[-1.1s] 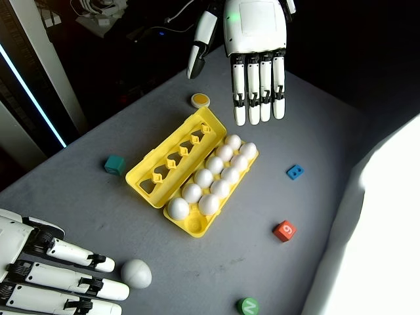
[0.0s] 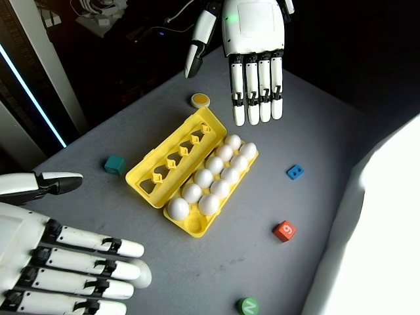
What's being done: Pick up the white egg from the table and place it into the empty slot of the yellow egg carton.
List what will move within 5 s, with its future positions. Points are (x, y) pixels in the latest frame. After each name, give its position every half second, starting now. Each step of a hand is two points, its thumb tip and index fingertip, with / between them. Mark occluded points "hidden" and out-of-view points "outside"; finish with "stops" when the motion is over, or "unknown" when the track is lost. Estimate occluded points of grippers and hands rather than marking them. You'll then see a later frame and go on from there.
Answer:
white egg: (136, 274) (136, 274) (136, 274) (136, 274) (136, 274) (136, 274) (138, 273) (141, 272) (159, 261) (184, 242) hidden
left robot hand: (83, 179)/(144, 250) (106, 213)/(154, 288) (124, 236)/(159, 308) (131, 240)/(156, 302) (138, 245)/(154, 295) (142, 246)/(155, 293) (136, 252)/(149, 292) (133, 256)/(147, 287) (149, 246)/(164, 277) (174, 226)/(192, 251) (186, 210)/(206, 229)
right robot hand: (187, 78)/(240, 126) (185, 81)/(236, 128) (184, 83)/(234, 130) (185, 84)/(234, 131) (185, 85)/(234, 132) (184, 85)/(233, 132) stops

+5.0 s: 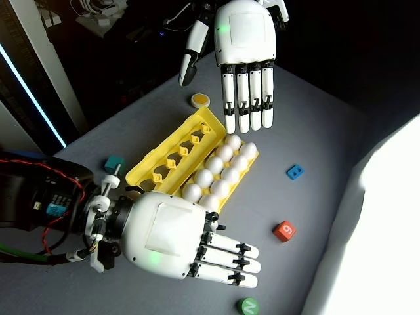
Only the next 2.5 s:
left robot hand: (186, 210)/(206, 229) (191, 206)/(212, 222) (189, 202)/(214, 221) (191, 193)/(220, 221) (179, 196)/(213, 228) (135, 207)/(184, 252)

